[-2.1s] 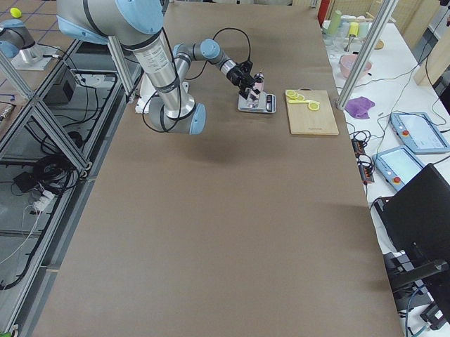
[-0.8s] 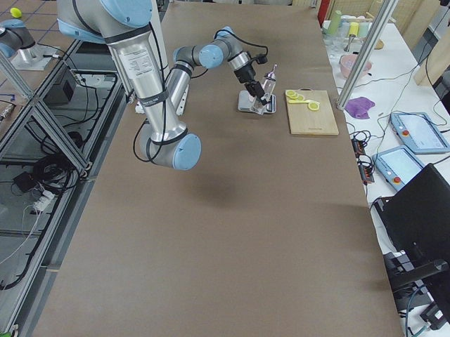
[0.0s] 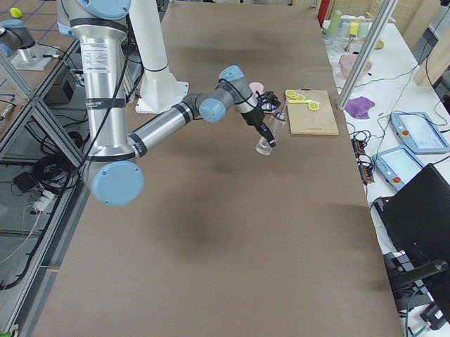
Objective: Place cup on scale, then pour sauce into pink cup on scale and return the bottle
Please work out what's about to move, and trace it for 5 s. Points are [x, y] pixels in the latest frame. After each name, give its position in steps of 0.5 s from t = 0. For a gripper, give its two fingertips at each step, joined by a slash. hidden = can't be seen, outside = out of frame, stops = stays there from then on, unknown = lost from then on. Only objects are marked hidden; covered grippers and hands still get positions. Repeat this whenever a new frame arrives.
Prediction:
clear glass sauce bottle with metal spout: [272, 131] [277, 167] [279, 188] [280, 199] [282, 204] [280, 202] [276, 202] [273, 203] [271, 204] stops
robot's right gripper: [268, 142]/[274, 149] [274, 173]/[279, 183] [275, 193]/[280, 206] [277, 200]/[280, 214] [281, 204]/[282, 218] [280, 203]/[281, 217] [277, 202]/[278, 215] [275, 205]/[276, 219] stops

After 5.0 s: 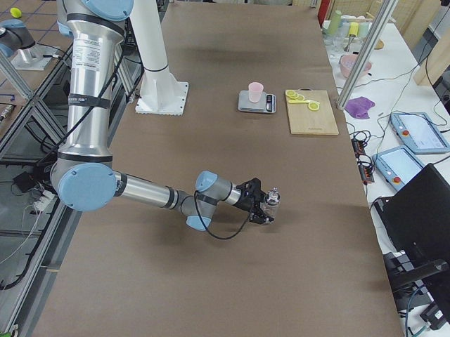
robot's right gripper: [273, 206]/[273, 220] [273, 205]/[273, 219] [272, 205]/[272, 219] [272, 205]/[272, 218] [271, 206]/[271, 220] [269, 203]/[269, 222] [268, 202]/[268, 221] [261, 202]/[262, 221] [246, 202]/[248, 222] [242, 201]/[244, 223] [260, 208]/[262, 232]

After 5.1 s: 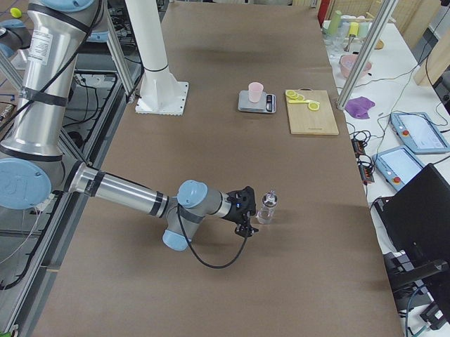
robot's right gripper: [265, 210]/[267, 233] [280, 213]/[284, 238] [283, 209]/[286, 235] [273, 211]/[273, 235] [269, 208]/[269, 232] [264, 205]/[264, 230] [258, 210]/[259, 234] [261, 205]/[263, 229] stops

